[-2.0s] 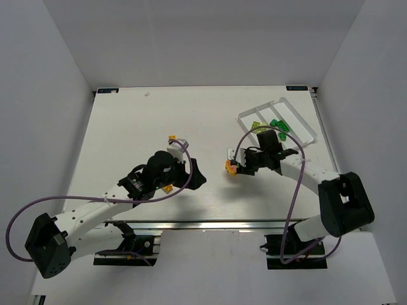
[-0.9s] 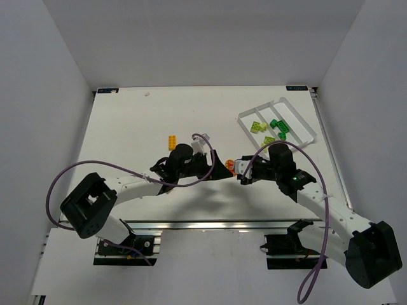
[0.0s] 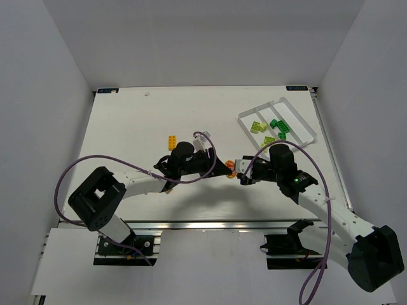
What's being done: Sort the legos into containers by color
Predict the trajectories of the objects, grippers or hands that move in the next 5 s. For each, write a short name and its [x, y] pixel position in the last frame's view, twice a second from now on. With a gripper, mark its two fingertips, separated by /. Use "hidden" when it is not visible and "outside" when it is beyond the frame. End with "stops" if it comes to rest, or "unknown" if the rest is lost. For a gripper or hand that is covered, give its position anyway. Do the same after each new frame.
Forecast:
round orange patterned lego: [230, 169] [224, 165] [216, 165] [206, 166] [206, 171] [206, 172] [213, 176] [213, 178] [212, 179] [213, 179] [219, 173]
robot's left gripper: [226, 172]/[231, 171] [218, 165]/[224, 165] [211, 168]/[217, 167] [201, 168]/[207, 170] [200, 172]/[206, 175] [201, 172]/[206, 176] [210, 173]/[214, 179] [207, 177]/[211, 183] [207, 176]/[211, 182] [209, 176]/[212, 183] [206, 173]/[212, 184]
robot's right gripper: [235, 173]/[236, 161] [235, 171]/[237, 159] [244, 163]/[248, 152] [266, 128]/[274, 121] [279, 129]/[287, 123] [278, 131]/[290, 124] [249, 161]/[253, 141] [226, 174]/[226, 159] [218, 182]/[216, 167] [212, 182]/[211, 175] [213, 181]/[212, 174]

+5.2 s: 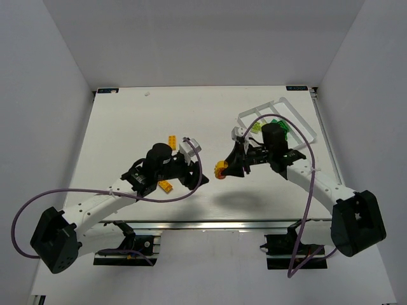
round orange patterned lego: [221, 170] [269, 127] [293, 105] hidden [290, 119] [290, 119] [290, 119] [290, 119] [290, 119] [290, 119] hidden
long yellow-orange lego brick: [172, 142] hidden hidden hidden hidden hidden [172, 142] [174, 144] [182, 147] [222, 158] [235, 159]
robot's left gripper: [200, 169]/[209, 180] [180, 157]/[196, 165] [175, 156]/[192, 164] [174, 156]/[192, 164] [180, 159]/[182, 160] [165, 153]/[184, 154] [168, 144]/[185, 145] [166, 144]/[176, 144] [178, 147]/[185, 148] [220, 156]/[224, 161] [233, 159]/[238, 165]
robot's right gripper: [220, 172]/[220, 166] [272, 122]/[279, 120] [291, 110]/[298, 109] [293, 113]/[303, 111] [288, 116]/[292, 114] [263, 138]/[272, 130] [265, 140]/[275, 129] [267, 141]/[277, 131] [266, 143]/[272, 136] [240, 151]/[245, 147] [235, 157]/[241, 154]

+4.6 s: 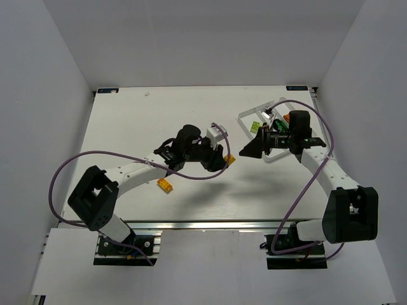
long yellow-orange lego brick: [228, 160] [236, 159] [240, 165] [238, 182] [237, 189] hidden hidden hidden hidden [303, 125] [303, 133]
robot's left gripper: [224, 160]/[228, 165] [234, 158]/[239, 164] [234, 155]/[241, 164] [200, 151]/[217, 162] [175, 161]/[194, 169] [153, 161]/[175, 165] [151, 161]/[173, 164] [150, 161]/[172, 164] [149, 161]/[171, 164] [150, 162]/[172, 165] [154, 163]/[161, 163]
robot's right gripper: [239, 152]/[243, 148] [236, 156]/[241, 154] [238, 155]/[241, 154] [258, 140]/[258, 140] [246, 185]/[247, 166] [241, 191]/[229, 177] [236, 192]/[230, 188] [249, 150]/[251, 142] [291, 124]/[297, 120] [294, 118]/[304, 113] [226, 167]/[226, 150]

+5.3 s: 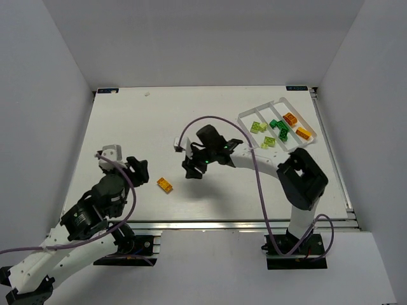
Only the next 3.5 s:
orange rectangular lego brick: [165, 185] [165, 185] [172, 181] [192, 171] hidden [304, 122] [301, 126] [301, 126]
robot's left gripper: [129, 162]/[146, 160] [117, 162]/[133, 158] [120, 162]/[136, 158] [121, 162]/[137, 159] [129, 160]/[145, 159] [132, 160]/[148, 159] [132, 160]/[149, 159] [143, 160]/[165, 165]
robot's right gripper: [185, 177]/[187, 167] [154, 185]/[161, 172] [162, 186]/[169, 175] [188, 170]/[192, 164] [282, 117]/[289, 116] [300, 117]/[307, 116] [295, 120]/[307, 119] [275, 125]/[290, 120]

